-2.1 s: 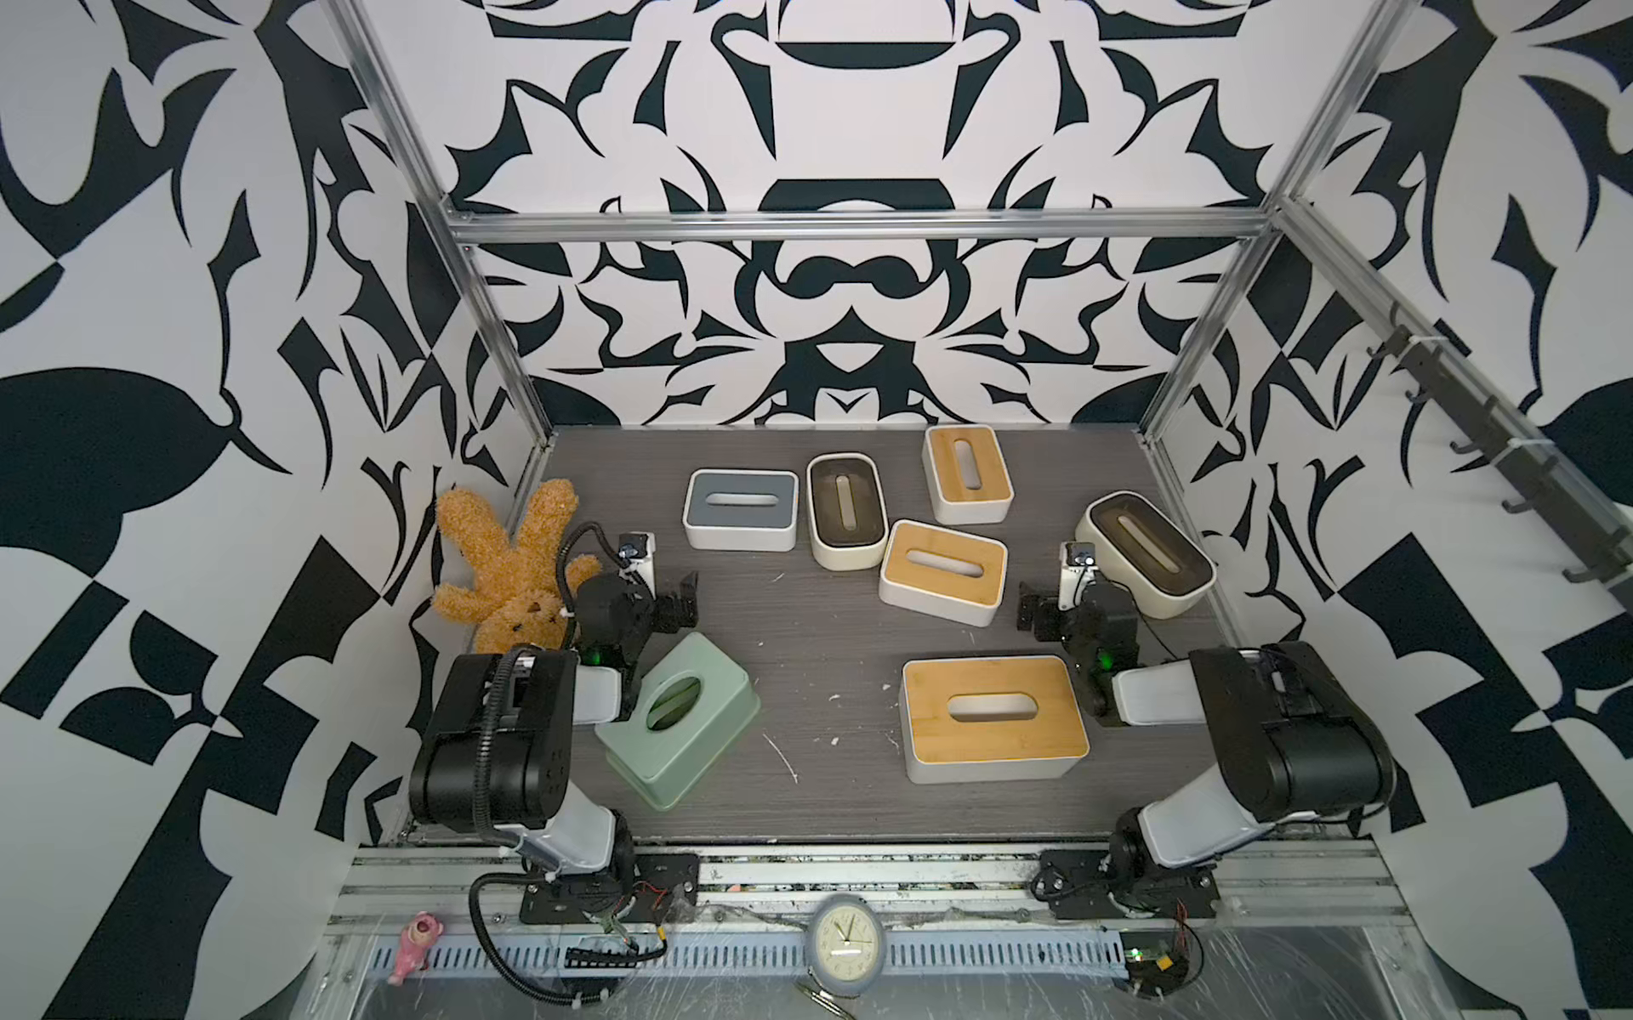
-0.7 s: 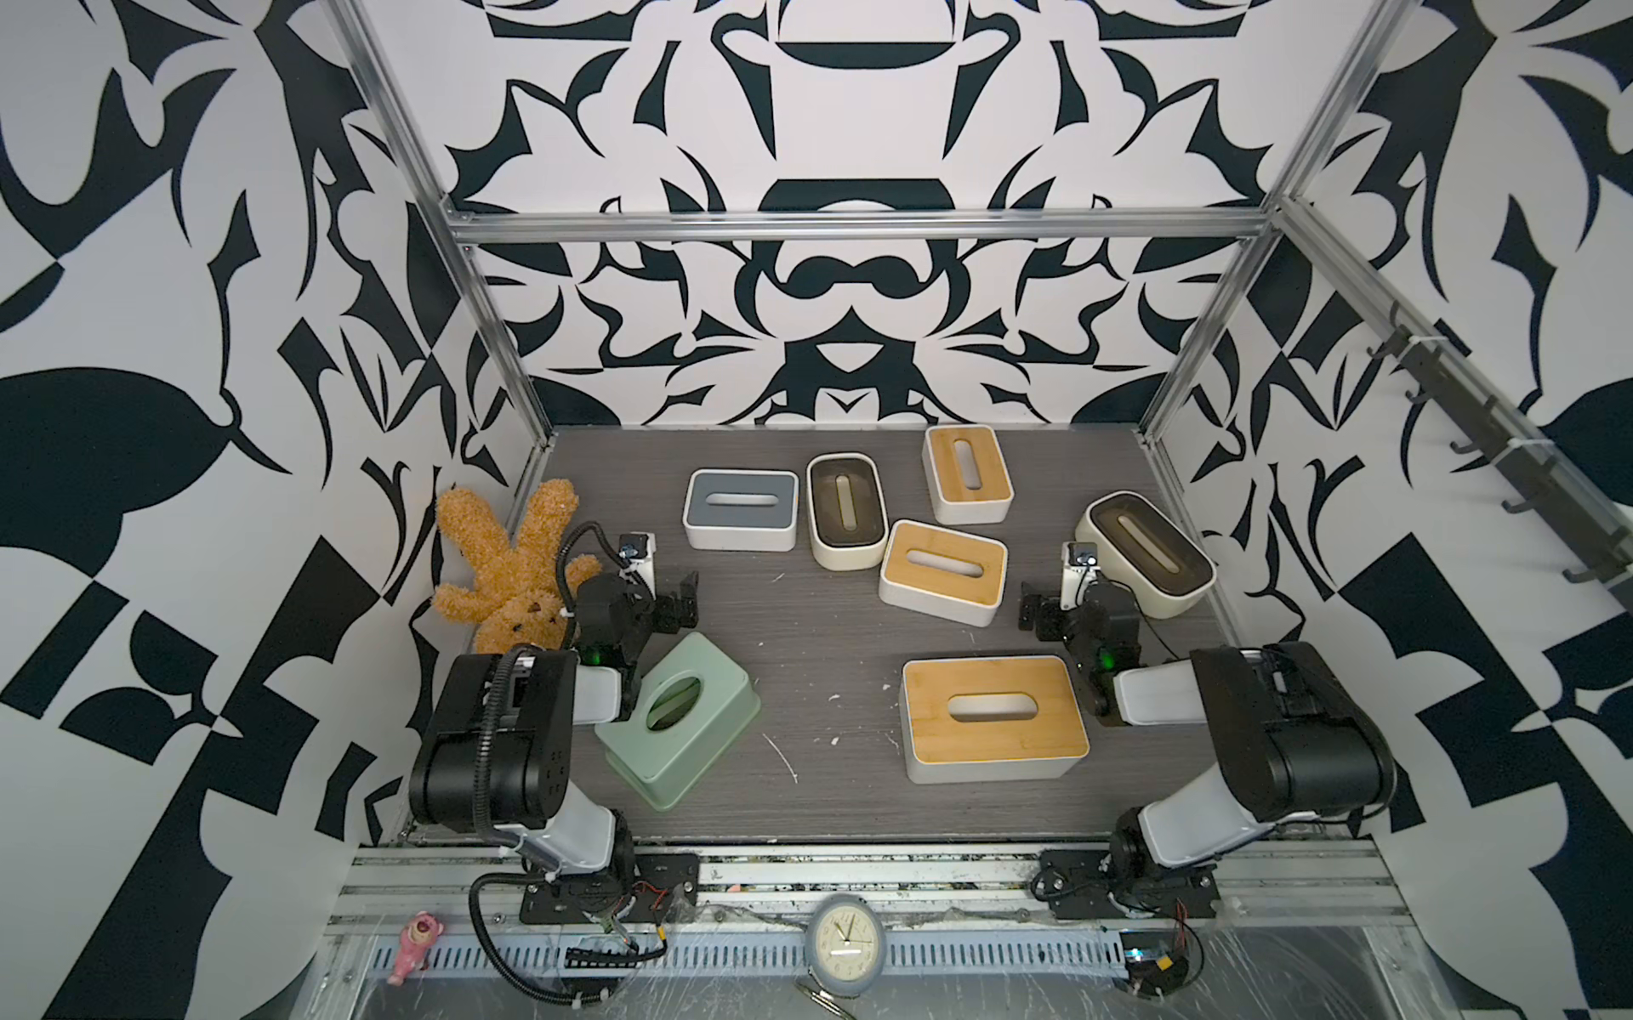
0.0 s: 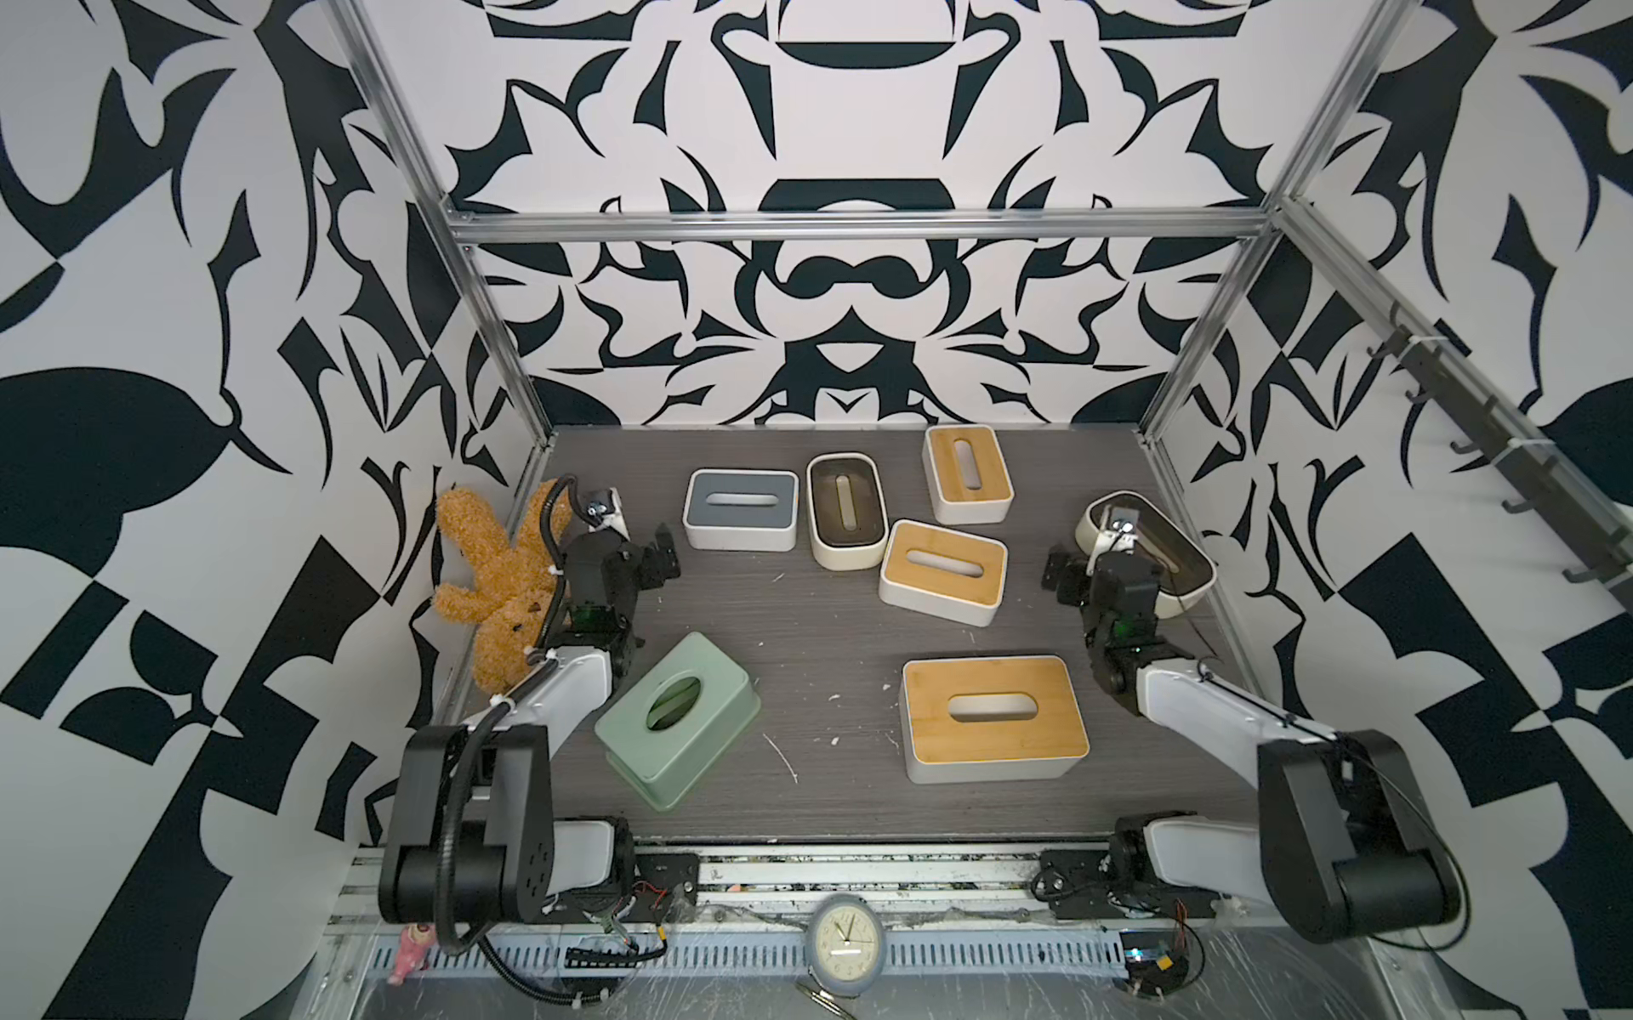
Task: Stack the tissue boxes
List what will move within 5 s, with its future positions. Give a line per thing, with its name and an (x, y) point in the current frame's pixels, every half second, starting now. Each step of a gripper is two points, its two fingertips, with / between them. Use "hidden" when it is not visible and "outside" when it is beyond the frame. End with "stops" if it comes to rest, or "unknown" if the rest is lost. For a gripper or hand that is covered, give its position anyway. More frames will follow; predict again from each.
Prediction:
large white tissue box with wooden lid: (993, 717) (993, 717) (993, 717) (991, 717) (978, 711) (928, 679) (870, 638) (852, 618) (879, 610) (888, 622) (890, 631)
robot's left gripper: (597, 538)/(661, 527) (671, 528)/(710, 493) (863, 643)/(919, 645) (888, 710)/(948, 721) (900, 711)/(962, 711) (853, 665)/(911, 649) (788, 634)/(842, 612) (776, 622)/(830, 600) (811, 611)/(865, 594) (816, 629)/(870, 613) (815, 617)/(873, 605)
robot's right gripper: (1061, 545)/(1128, 557) (1104, 520)/(1164, 559) (1061, 627)/(1117, 668) (1033, 665)/(1083, 708) (1021, 669)/(1061, 716) (959, 659)/(1002, 699) (887, 594)/(929, 626) (871, 572)/(911, 602) (907, 574)/(948, 606) (912, 598)/(955, 628) (916, 597)/(961, 627)

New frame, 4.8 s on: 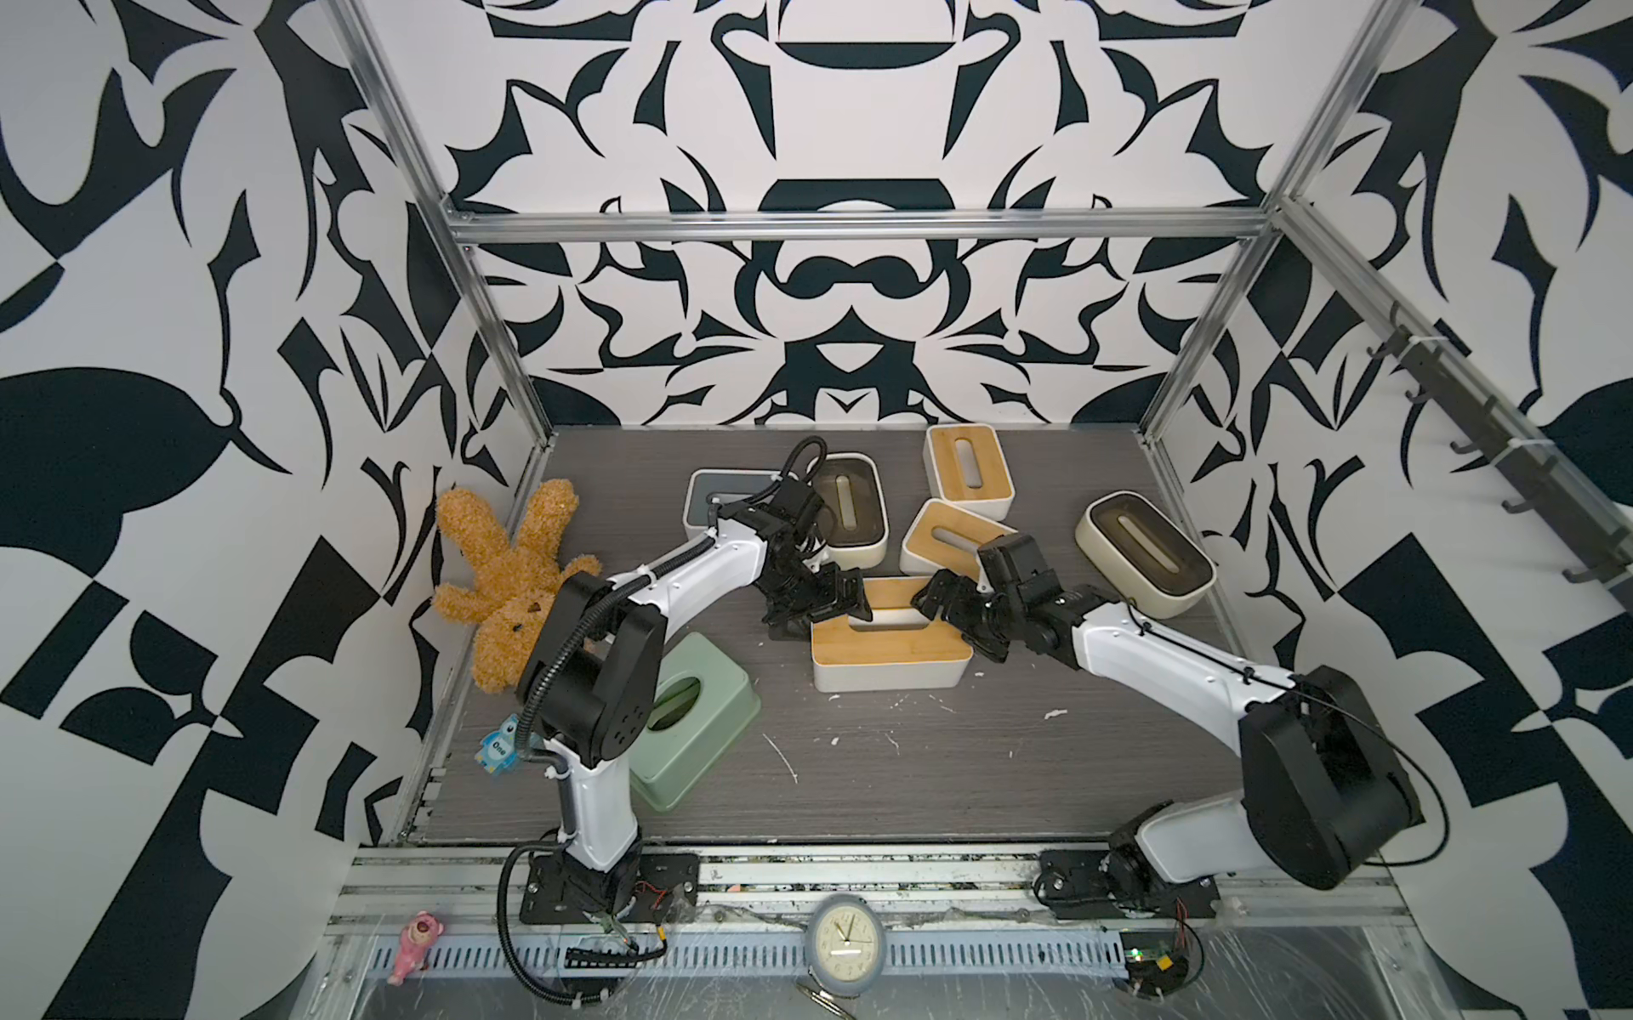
green tissue box: (676, 719) (676, 719) (676, 719) (676, 719) (678, 725) (686, 716) (707, 658) (785, 583) (870, 571) (888, 593) (892, 597)
robot's left gripper: (816, 635)/(872, 619) (797, 595)/(858, 589) (687, 667)/(760, 665) (687, 700)/(750, 697) (699, 696)/(748, 694) (703, 682)/(739, 680) (706, 619)/(735, 614) (753, 535)/(779, 546) (882, 552)/(895, 579) (899, 591)/(906, 619) (914, 594)/(920, 623)
robot's right gripper: (914, 601)/(959, 632) (925, 574)/(972, 605) (928, 546)/(975, 569) (932, 559)/(977, 579) (932, 560)/(976, 581) (932, 566)/(978, 586) (952, 552)/(999, 574) (993, 538)/(1034, 571) (1007, 538)/(1047, 574) (1010, 547)/(1052, 581) (1008, 561)/(1050, 596)

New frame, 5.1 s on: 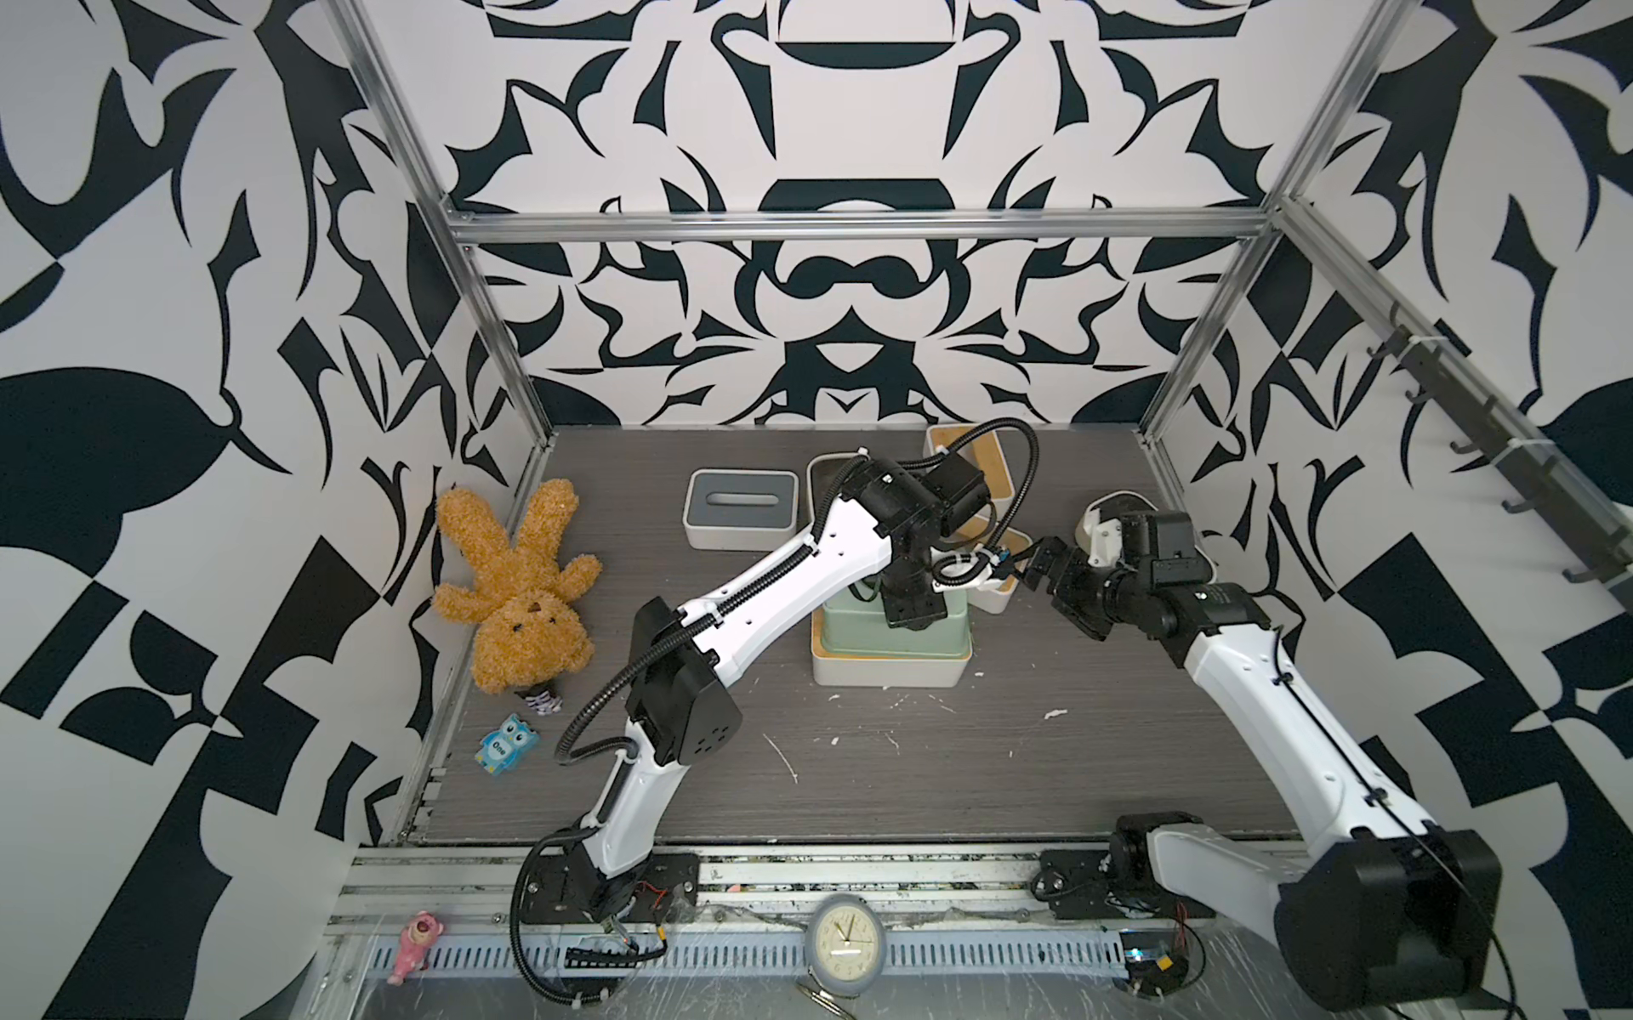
robot's left gripper: (913, 597)/(919, 625) (909, 599)/(916, 628) (914, 596)/(923, 626) (915, 597)/(924, 627) (915, 599)/(924, 629) (911, 594)/(922, 629) (911, 587)/(922, 624) (911, 582)/(923, 620) (912, 558)/(926, 599) (736, 483)/(804, 504) (735, 607)/(782, 585)
robot's right gripper: (1008, 563)/(1050, 598) (1008, 566)/(1050, 601) (1007, 569)/(1048, 604) (1006, 570)/(1047, 604) (1005, 572)/(1045, 606) (1004, 572)/(1043, 606) (1003, 574)/(1041, 609) (1001, 573)/(1039, 608) (1000, 574)/(1038, 608) (1000, 580)/(1025, 606) (978, 600)/(999, 620)

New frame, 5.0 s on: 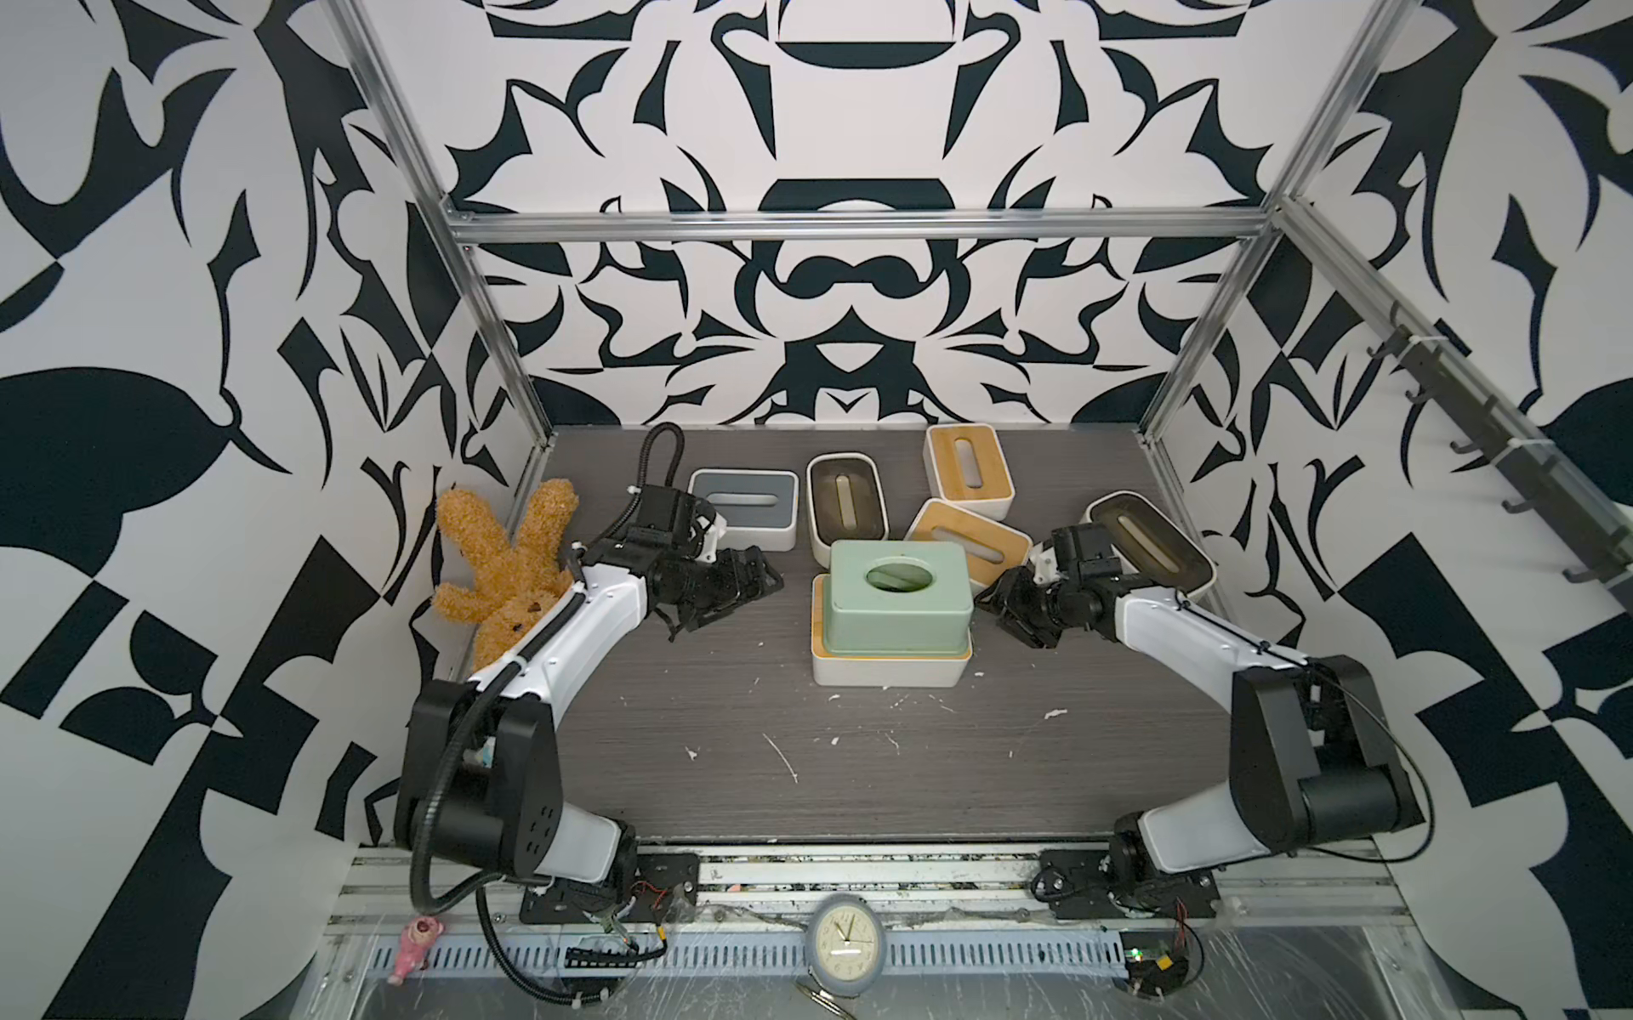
large white tissue box with wooden lid: (890, 630) (893, 630) (883, 638) (863, 654) stops
green tissue box: (898, 597) (900, 597) (888, 603) (868, 618) (860, 627) stops
robot's left gripper: (735, 607)/(782, 585) (767, 633)/(812, 616) (758, 646)/(805, 630) (732, 665)/(783, 650) (724, 670)/(775, 656) (718, 664)/(772, 650) (711, 651)/(766, 639) (693, 635)/(752, 625) (651, 555)/(720, 548) (670, 505)/(735, 505) (690, 504)/(751, 504)
robot's right gripper: (978, 600)/(999, 620) (965, 606)/(986, 625) (952, 611)/(975, 629) (931, 622)/(955, 638) (929, 643)/(952, 661) (928, 644)/(951, 662) (941, 622)/(964, 640) (964, 613)/(986, 631) (997, 568)/(1032, 600) stops

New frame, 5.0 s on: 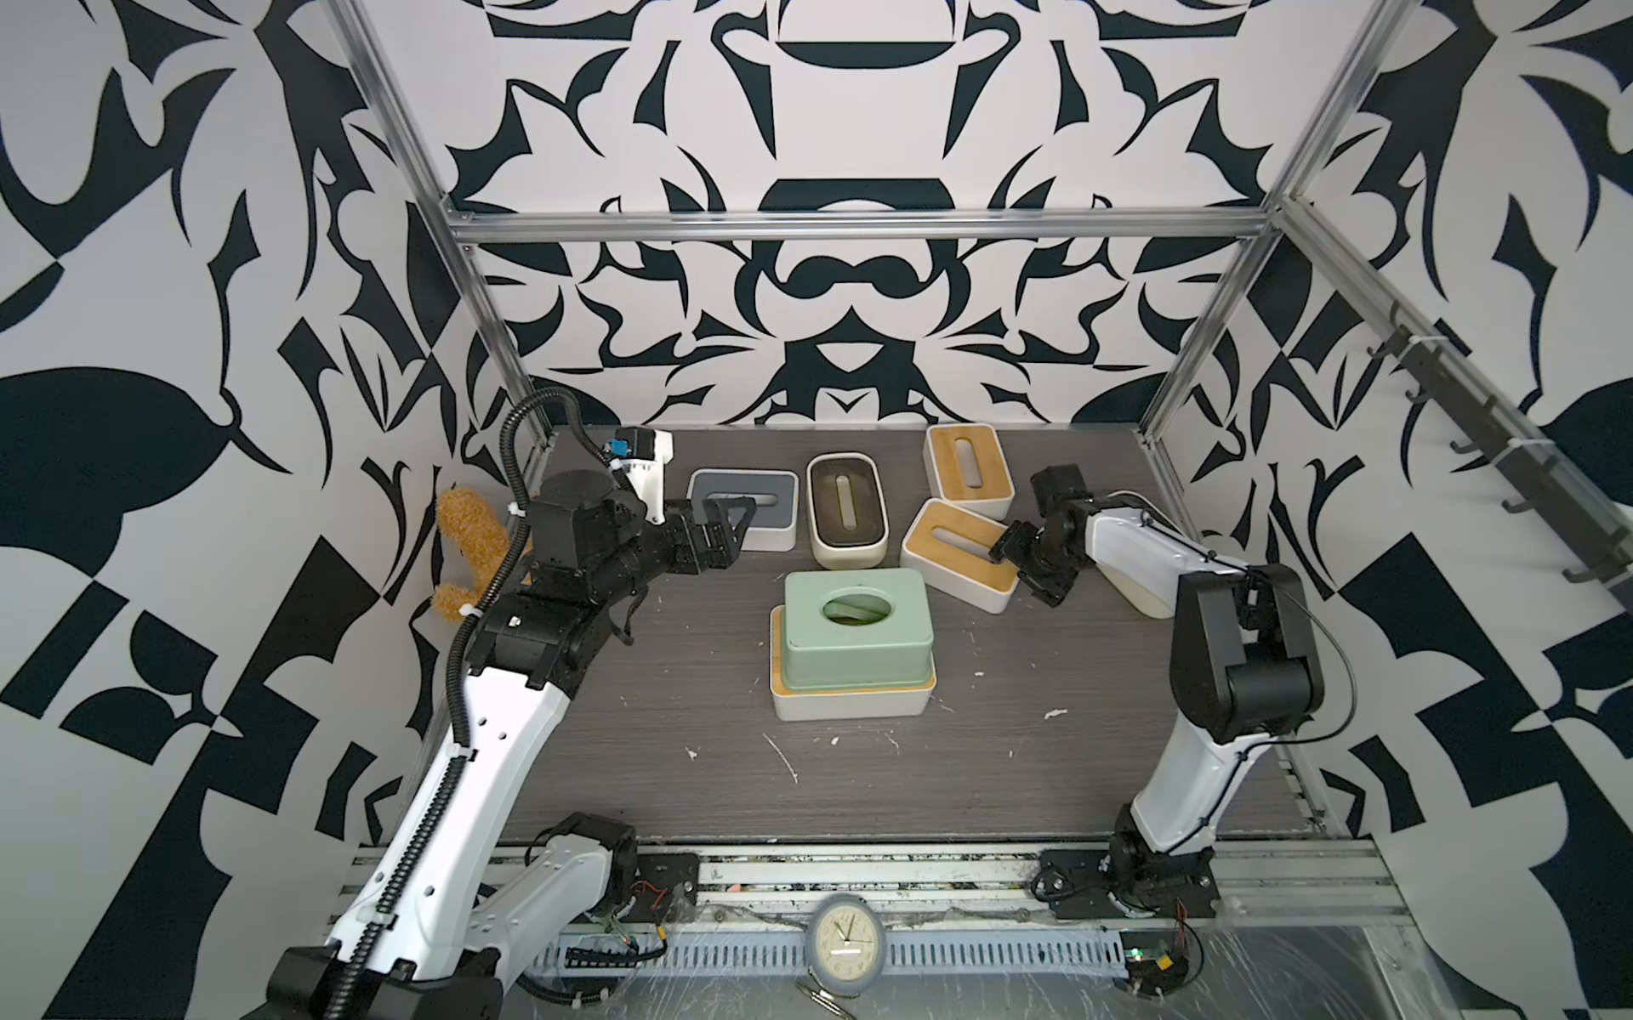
small white tissue box with wooden lid: (964, 553) (984, 558) (1010, 561) (1008, 561) (1008, 561) (1006, 559) (1005, 541) (1012, 505) (982, 459) (953, 440) (945, 431)
robot's left gripper: (690, 504)/(751, 504) (690, 508)/(751, 509) (688, 508)/(750, 509) (691, 516)/(752, 517) (697, 528)/(755, 529) (698, 528)/(756, 529) (701, 528)/(759, 528) (726, 508)/(774, 505) (811, 496)/(855, 501) (868, 458)/(908, 468) (881, 450)/(920, 460)
robot's right gripper: (998, 561)/(1033, 591) (1025, 565)/(1062, 591) (1051, 544)/(1089, 582) (1025, 568)/(1039, 614) (1016, 557)/(1023, 600) (1023, 561)/(1025, 592) (1024, 560)/(1028, 588) (1032, 518)/(1037, 549) (1004, 467)/(1006, 499) (976, 447)/(976, 480) (970, 438)/(968, 471)

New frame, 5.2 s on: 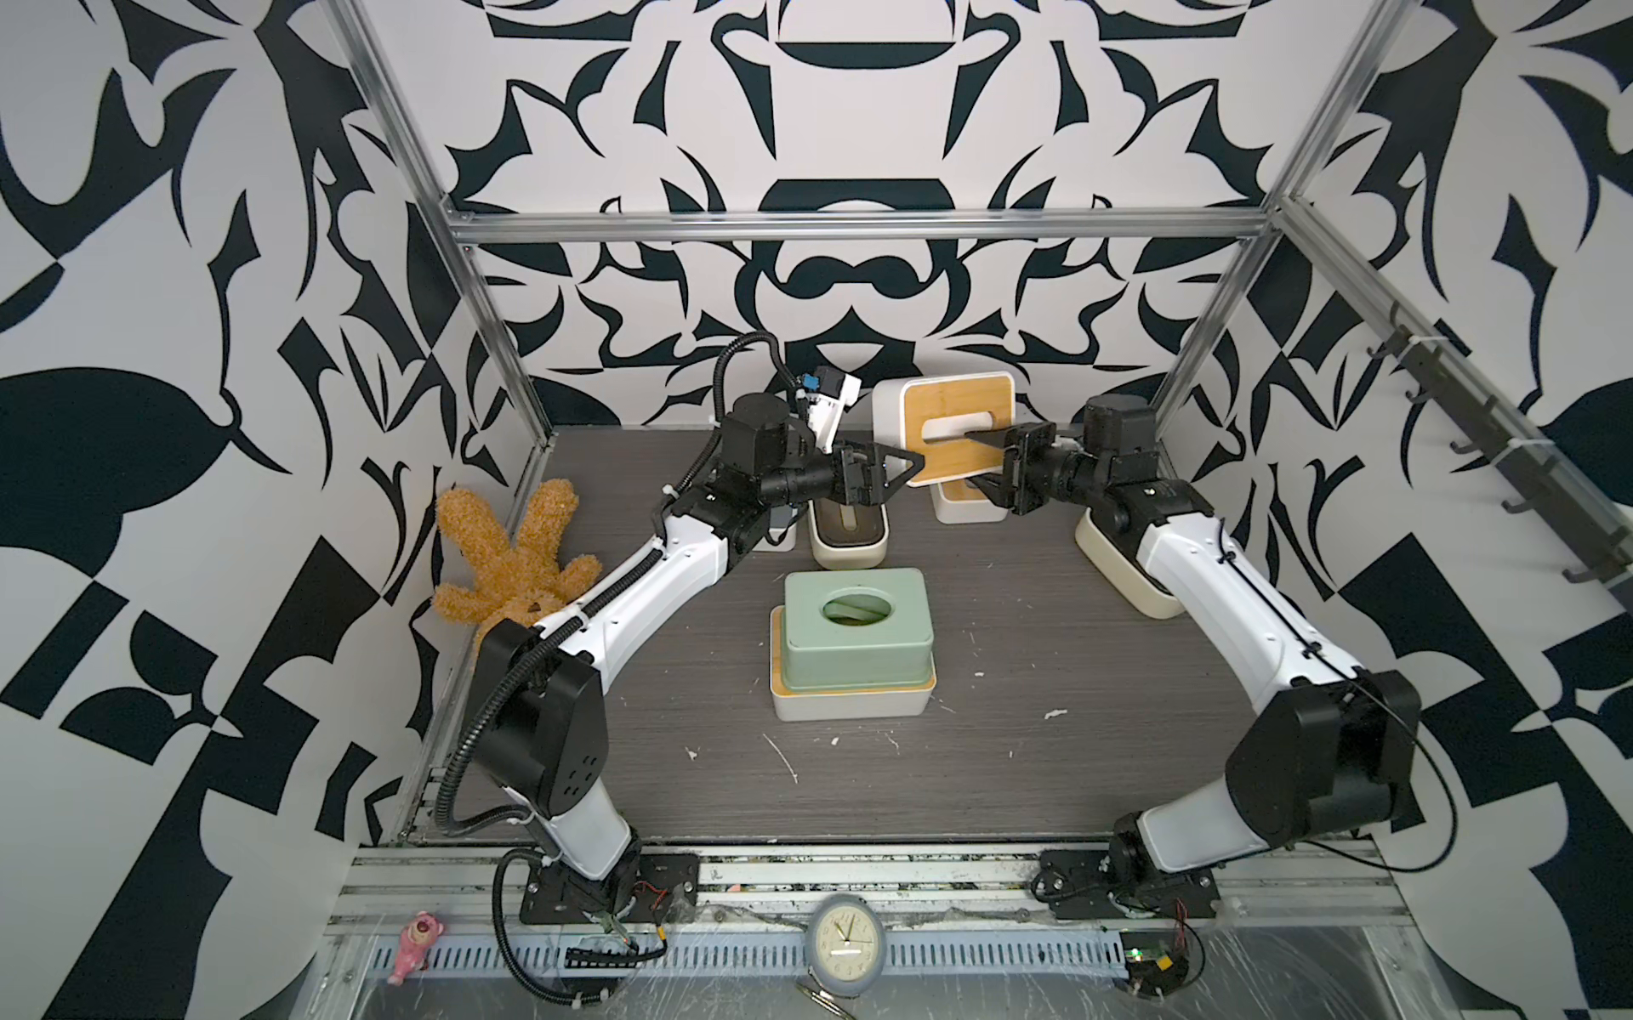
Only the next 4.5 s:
small white tissue box with wooden lid: (944, 428) (944, 428) (944, 433) (935, 433) (911, 417) (831, 381) (798, 409) (819, 477) (856, 545) (860, 568)
robot's left gripper: (882, 452)/(921, 460) (888, 464)/(925, 468) (890, 464)/(918, 465) (887, 467)/(913, 467) (860, 458)/(882, 449) (784, 434)/(807, 419) (729, 454)/(750, 443) (760, 540)/(764, 517) (786, 587)/(794, 560) (793, 607)/(804, 577)
robot's right gripper: (968, 437)/(966, 470) (968, 437)/(965, 470) (967, 441)/(965, 474) (967, 446)/(965, 479) (965, 427)/(964, 475) (972, 394)/(981, 451) (1002, 390)/(1030, 426) (1003, 427)/(1039, 451) (998, 451)/(1032, 473) (985, 477)/(1019, 499)

